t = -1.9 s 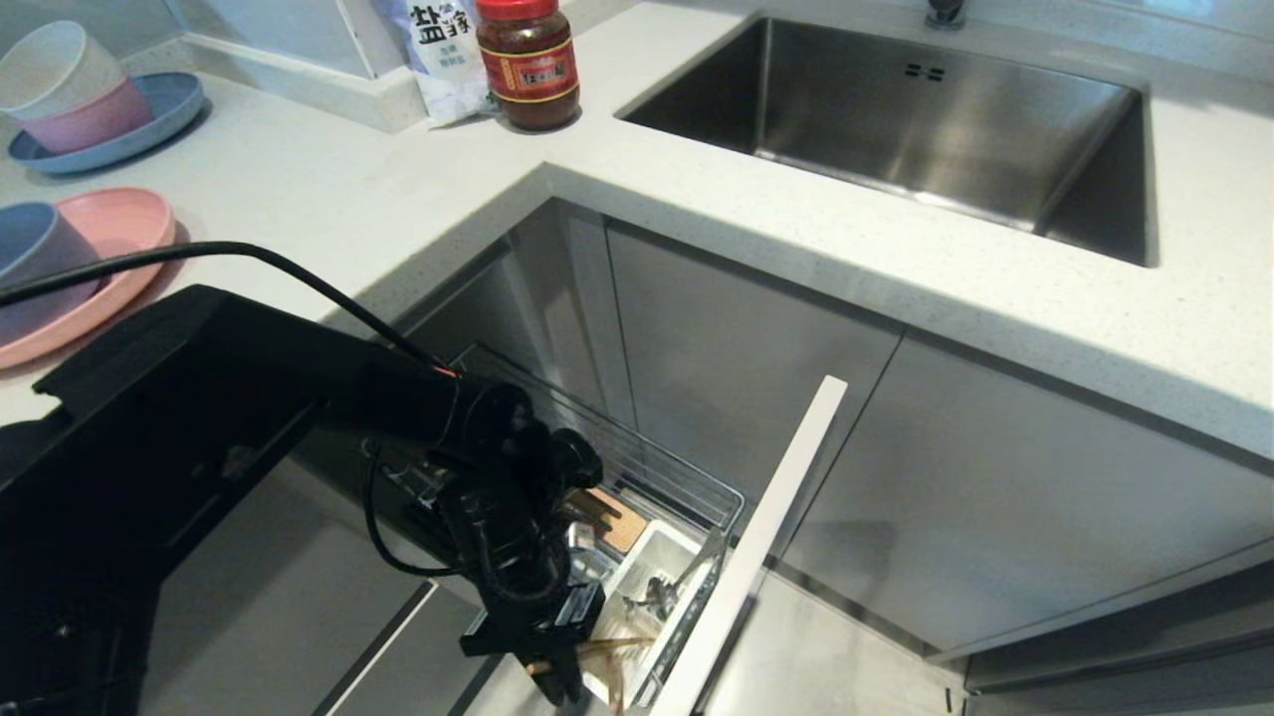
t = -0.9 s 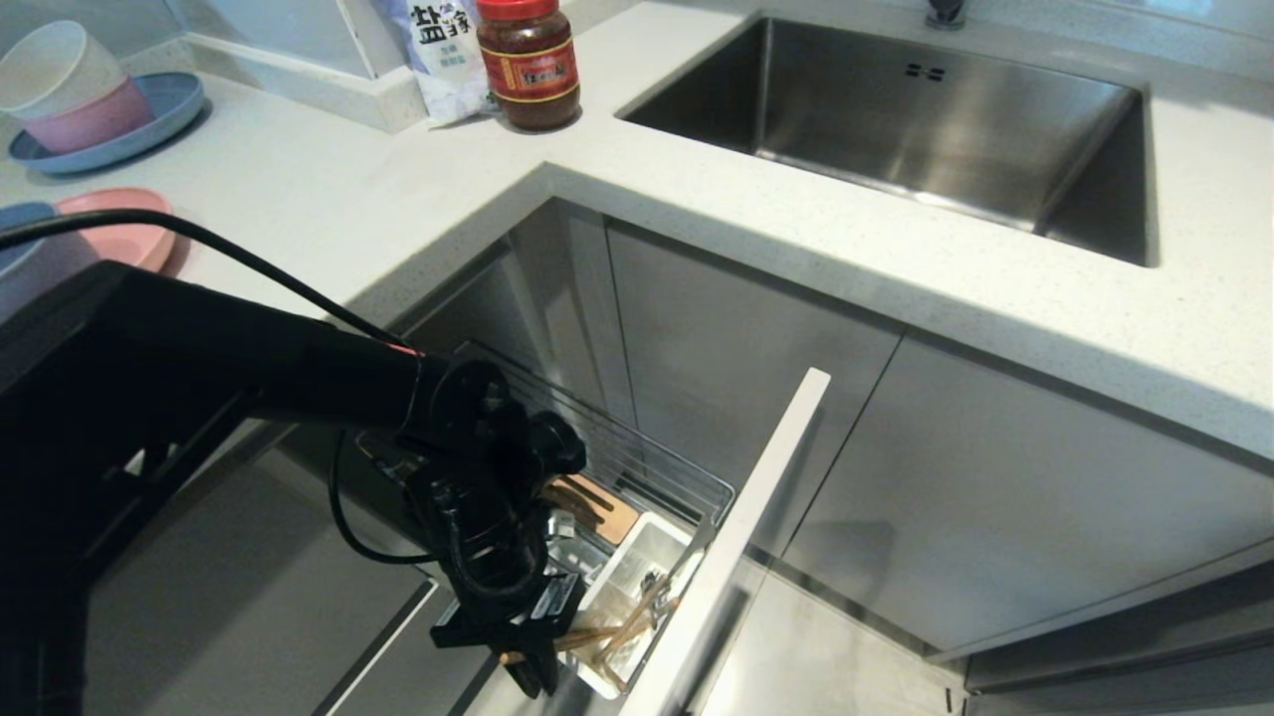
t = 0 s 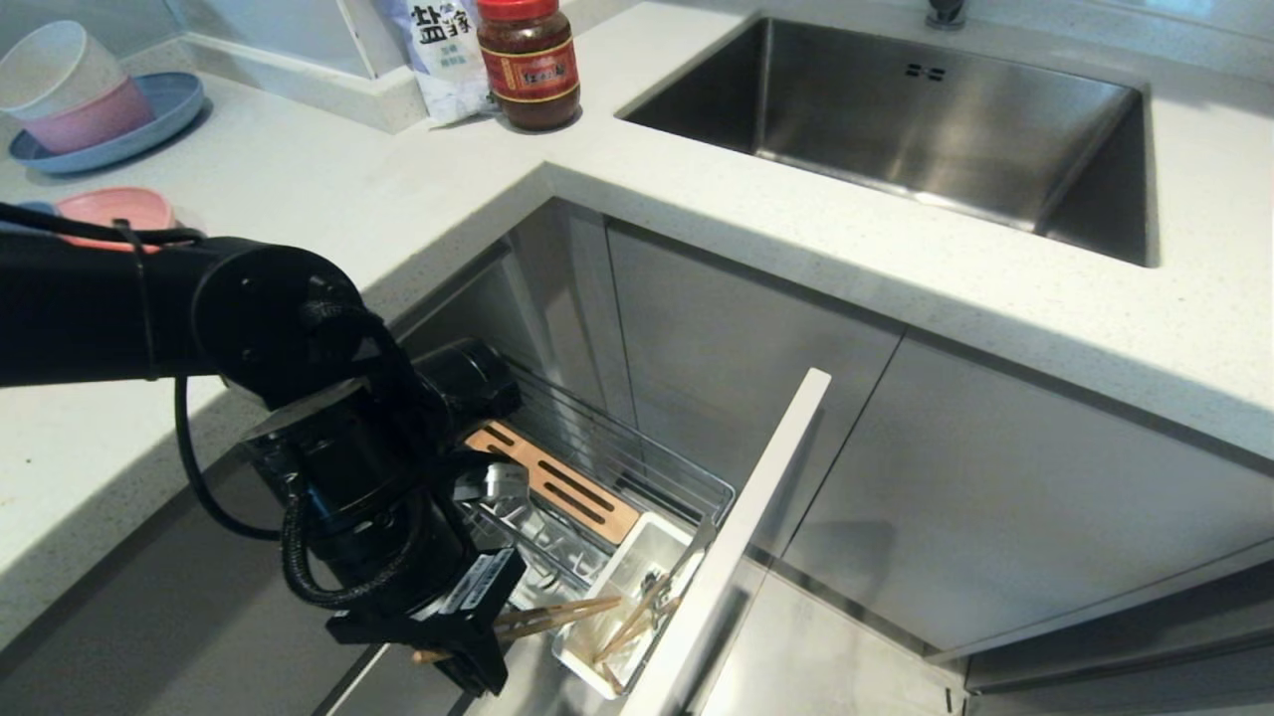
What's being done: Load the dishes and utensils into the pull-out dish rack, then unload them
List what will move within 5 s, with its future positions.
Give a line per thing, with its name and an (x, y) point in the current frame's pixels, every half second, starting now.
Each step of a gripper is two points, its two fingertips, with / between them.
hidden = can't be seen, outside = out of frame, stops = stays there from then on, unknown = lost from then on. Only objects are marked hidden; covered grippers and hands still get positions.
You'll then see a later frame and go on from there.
wooden chopsticks: (517, 624) (461, 623) (391, 607) (229, 471) (115, 107) hidden hidden hidden hidden hidden hidden
robot's left gripper: (487, 688)/(497, 689) outside outside (43, 667)/(45, 674) outside outside outside outside outside outside outside

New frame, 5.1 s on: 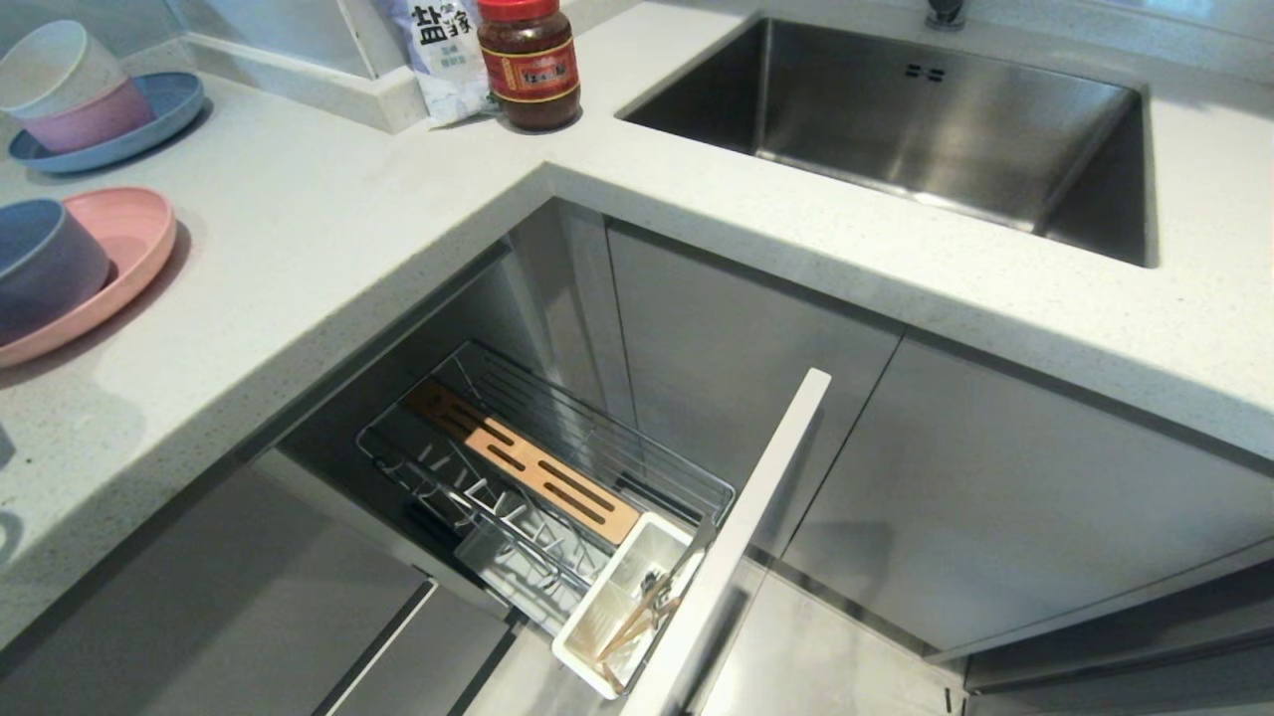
robot's left gripper: outside outside outside outside outside outside outside outside (169, 94)/(170, 91) (453, 338)/(455, 337) (540, 433)/(542, 433)

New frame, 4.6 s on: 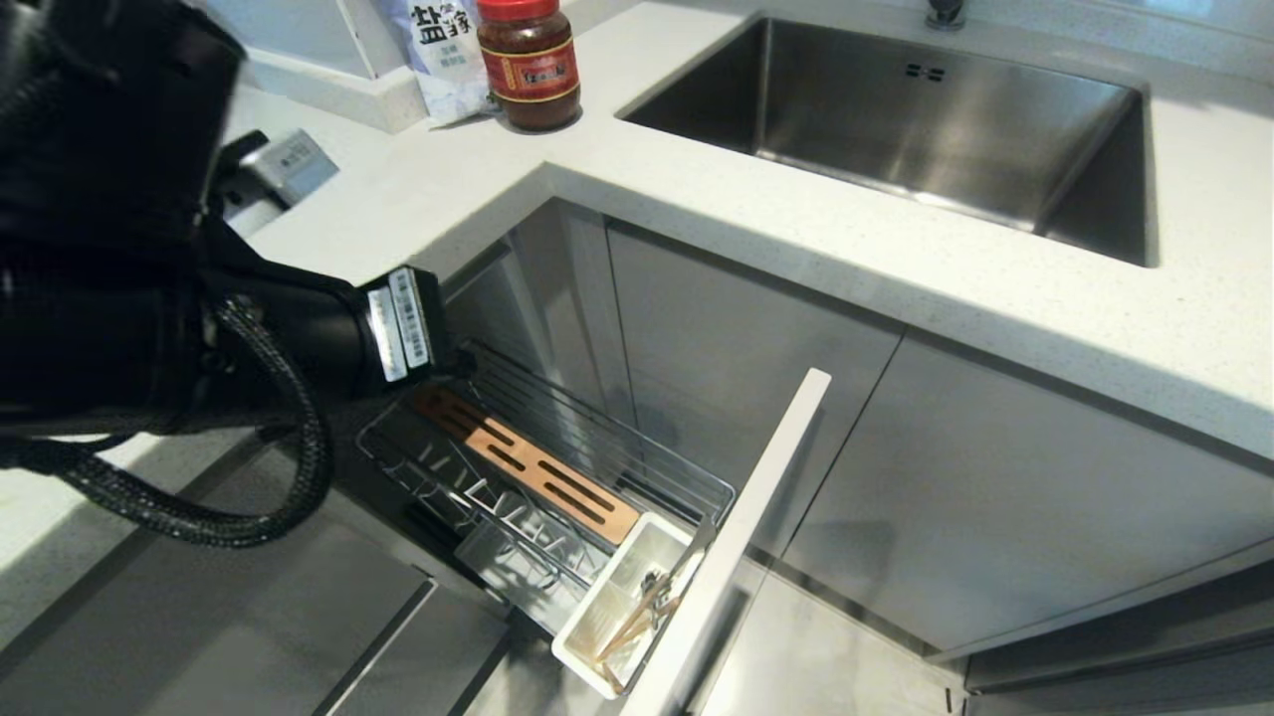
robot's left gripper: (469, 363)/(471, 362) (557, 449)/(559, 448) (614, 504)/(615, 503) (646, 522)/(648, 521) (655, 545)/(681, 529) (648, 558)/(716, 514) (657, 577)/(738, 522) (658, 586)/(742, 530) (665, 584)/(740, 535) (700, 561)/(704, 558) (701, 559)/(702, 558)

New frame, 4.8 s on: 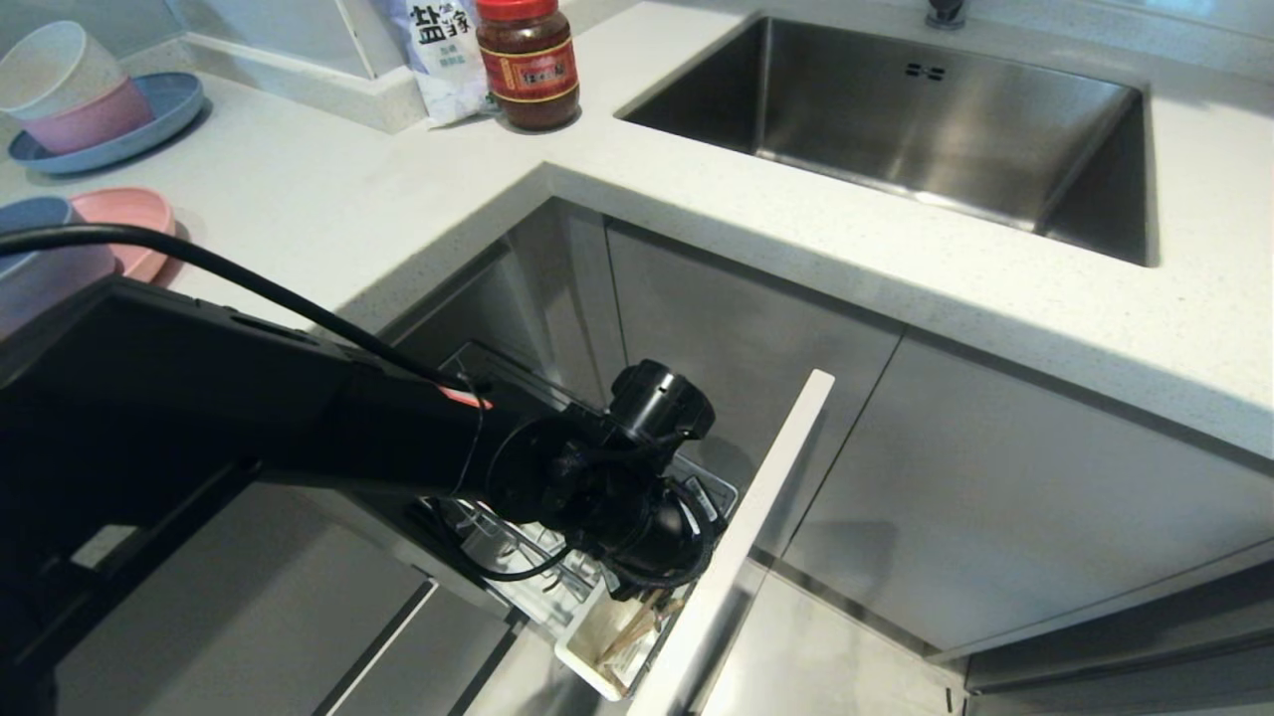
robot's left gripper: (702, 560)/(703, 559) (699, 542)/(700, 541) (688, 541)/(689, 540) (670, 545)/(709, 526) (662, 562)/(734, 519) (664, 574)/(746, 523) (664, 579)/(749, 526) (664, 581)/(750, 528) (690, 565)/(724, 543) (704, 557)/(708, 555) (699, 553)/(702, 551)

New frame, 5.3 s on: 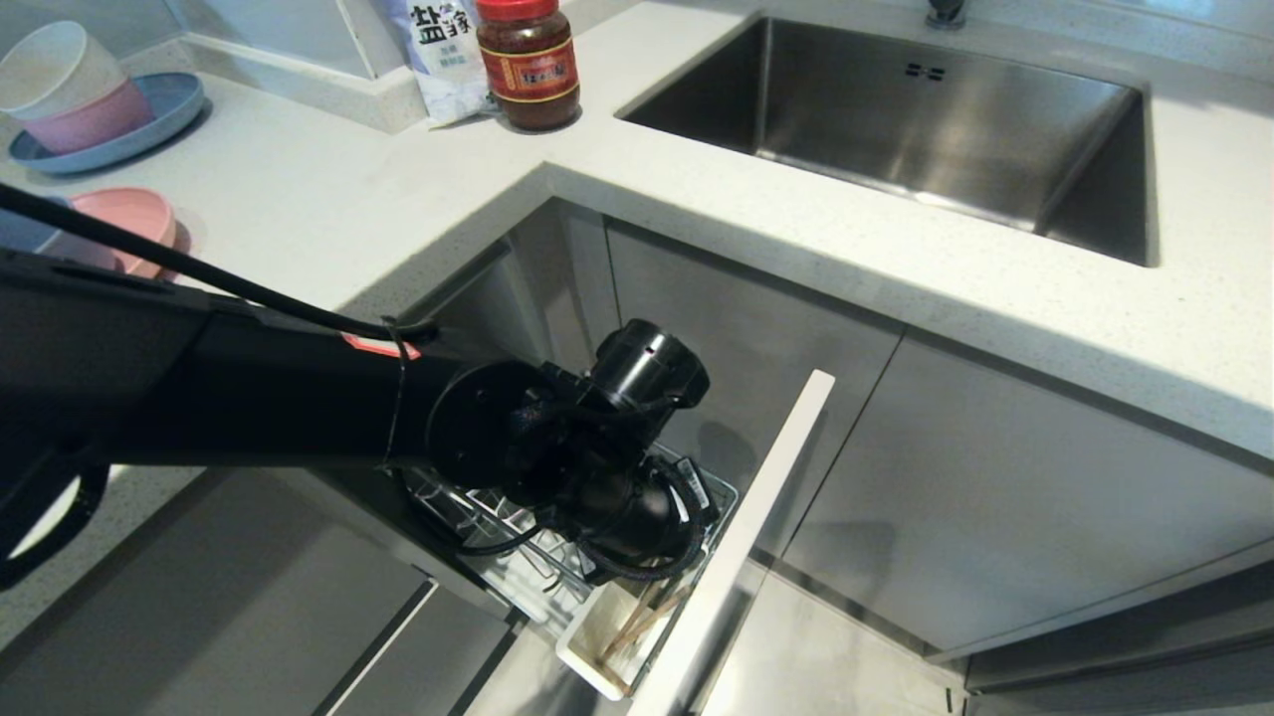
metal fork: hidden (667, 547) (663, 520) (655, 495) (646, 471) (614, 405) (503, 292) (345, 166) (187, 103) (123, 108) (92, 135)
robot's left gripper: (688, 547)/(690, 546) (687, 522)/(689, 521) (681, 517)/(684, 515) (668, 500)/(671, 499) (644, 465)/(646, 463) (592, 402)/(595, 400) (442, 278)/(444, 276) (213, 114)/(215, 110) outside outside outside

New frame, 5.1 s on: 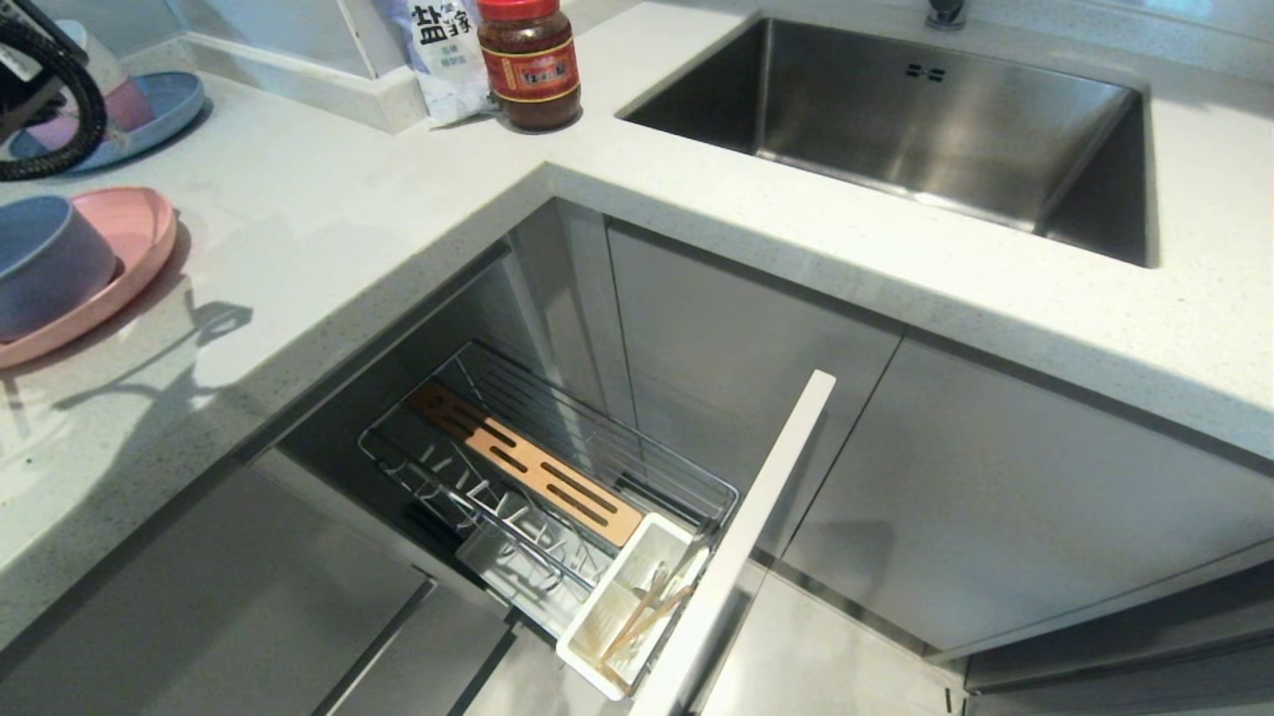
metal fork: (88, 139) (105, 173) (111, 183) (192, 194) (251, 203) (251, 203) (251, 203) hidden hidden (251, 203) (251, 203)
robot's left gripper: (12, 71)/(15, 69) (64, 127)/(67, 126) (74, 137)/(77, 135) (78, 145)/(86, 141) (19, 166)/(128, 114) (15, 139)/(85, 106) (231, 150)/(234, 148) (505, 301)/(507, 300) (684, 512)/(686, 511) (765, 679)/(767, 679) (749, 677)/(752, 677)

